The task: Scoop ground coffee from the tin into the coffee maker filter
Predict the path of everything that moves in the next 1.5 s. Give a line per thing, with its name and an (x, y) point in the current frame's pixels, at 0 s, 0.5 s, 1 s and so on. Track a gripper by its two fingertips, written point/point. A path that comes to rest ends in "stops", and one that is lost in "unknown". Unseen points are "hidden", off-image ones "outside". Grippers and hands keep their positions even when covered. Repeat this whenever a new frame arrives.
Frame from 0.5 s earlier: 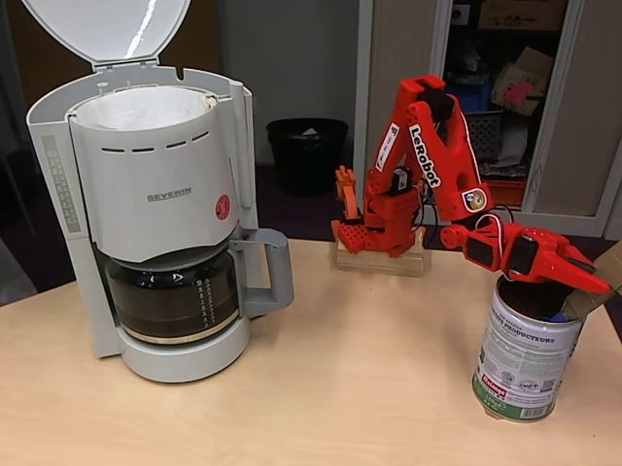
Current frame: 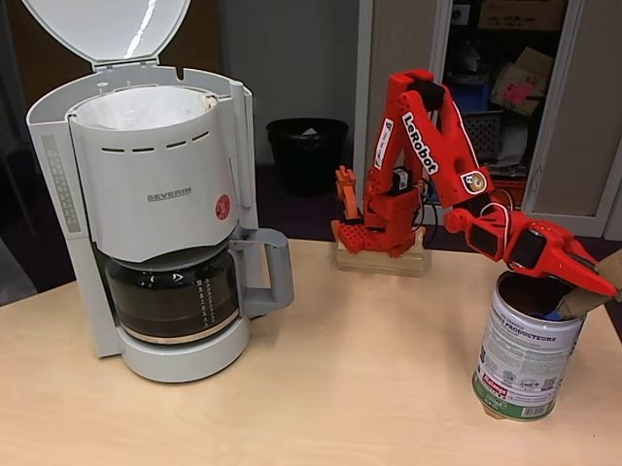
blue scoop with cardboard handle: (590, 290) (586, 280) (578, 276) (575, 281)
gripper: outside outside (606, 283)/(605, 284) (599, 287)/(593, 291)

